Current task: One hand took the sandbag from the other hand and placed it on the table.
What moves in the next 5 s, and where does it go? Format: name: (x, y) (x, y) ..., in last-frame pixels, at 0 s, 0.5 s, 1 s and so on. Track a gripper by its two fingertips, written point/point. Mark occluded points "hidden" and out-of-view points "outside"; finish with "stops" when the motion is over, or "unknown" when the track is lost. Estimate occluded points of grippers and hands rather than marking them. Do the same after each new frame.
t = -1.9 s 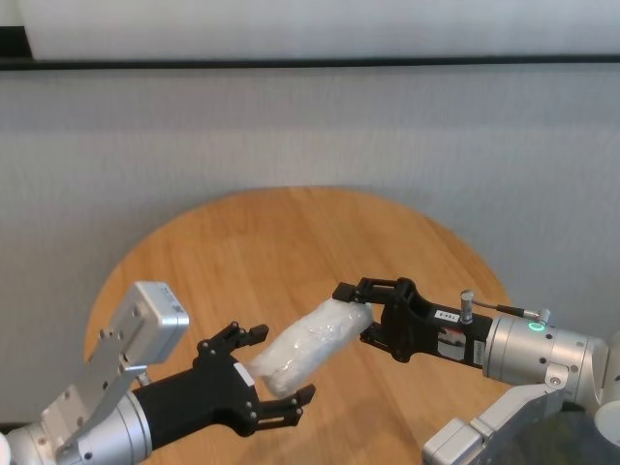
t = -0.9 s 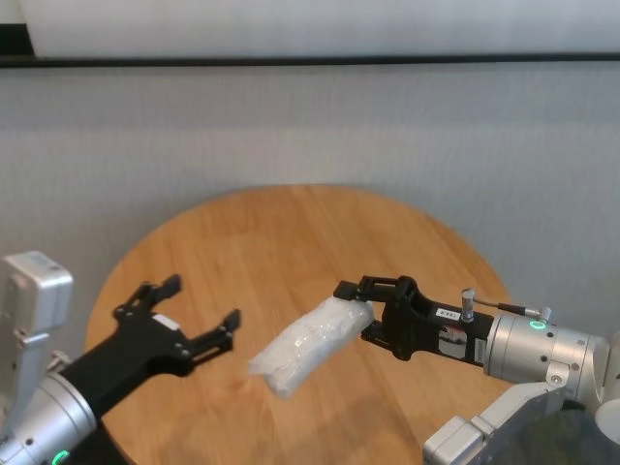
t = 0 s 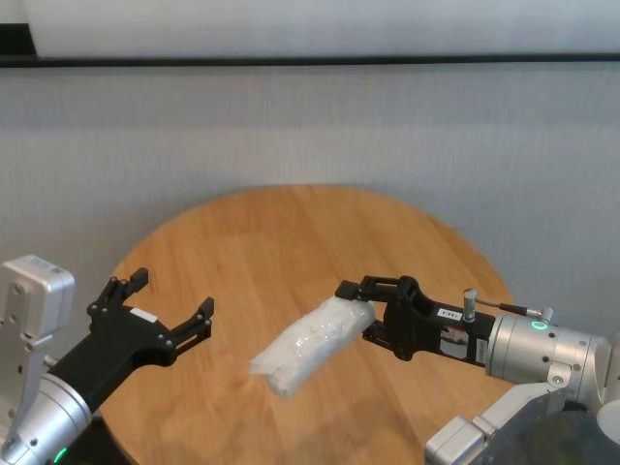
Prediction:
white plastic-wrapped sandbag: (313, 345) (353, 326) (394, 306) (432, 289) (457, 284) (468, 278) (471, 277) (467, 280) (451, 295) (440, 311) (437, 316)
right gripper: (339, 291)/(357, 327) (380, 275)/(398, 312) (421, 259)/(438, 296) (459, 246)/(476, 282) (485, 243)/(500, 280) (496, 240)/(509, 277) (499, 244)/(511, 278) (493, 250)/(504, 283) (476, 265)/(488, 297) (462, 280)/(476, 307) (458, 284)/(472, 310)

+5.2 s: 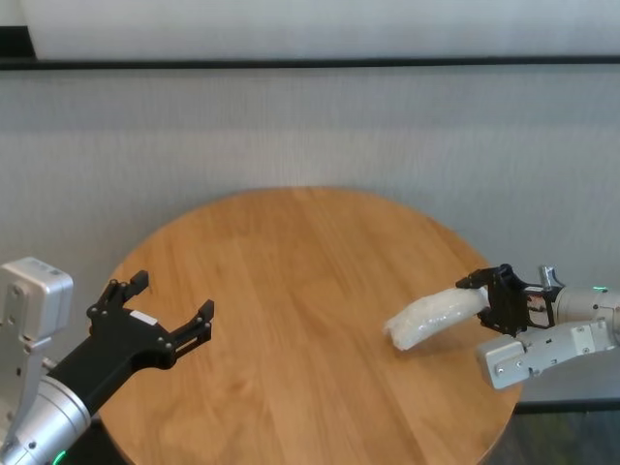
white plastic-wrapped sandbag: (437, 317) (433, 318) (434, 323) (436, 329) (437, 329) (437, 329) (432, 329) (428, 331) (433, 337) (437, 343) (438, 344)
right gripper: (457, 285)/(472, 311) (453, 284)/(469, 312) (453, 280)/(470, 317) (451, 272)/(474, 328) (451, 269)/(475, 330) (451, 269)/(474, 330) (449, 268)/(469, 329) (453, 263)/(464, 326) (467, 260)/(474, 323) (480, 258)/(484, 319) (458, 211)/(446, 272)

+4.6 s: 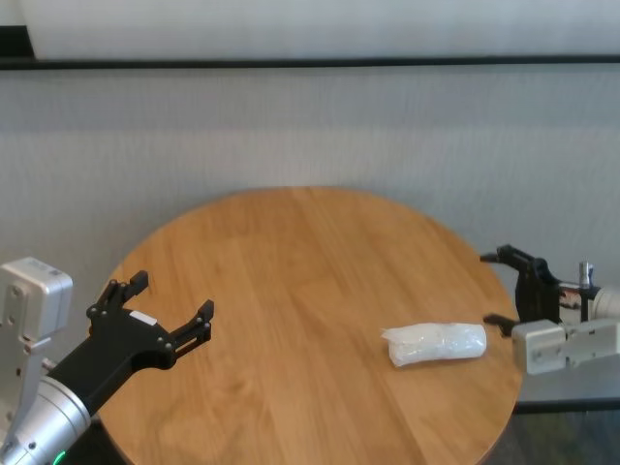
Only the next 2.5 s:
right gripper: (481, 258)/(485, 319) (455, 206)/(442, 267) (435, 159)/(404, 220) (432, 140)/(386, 199) (400, 161)/(355, 221) (385, 190)/(339, 249)

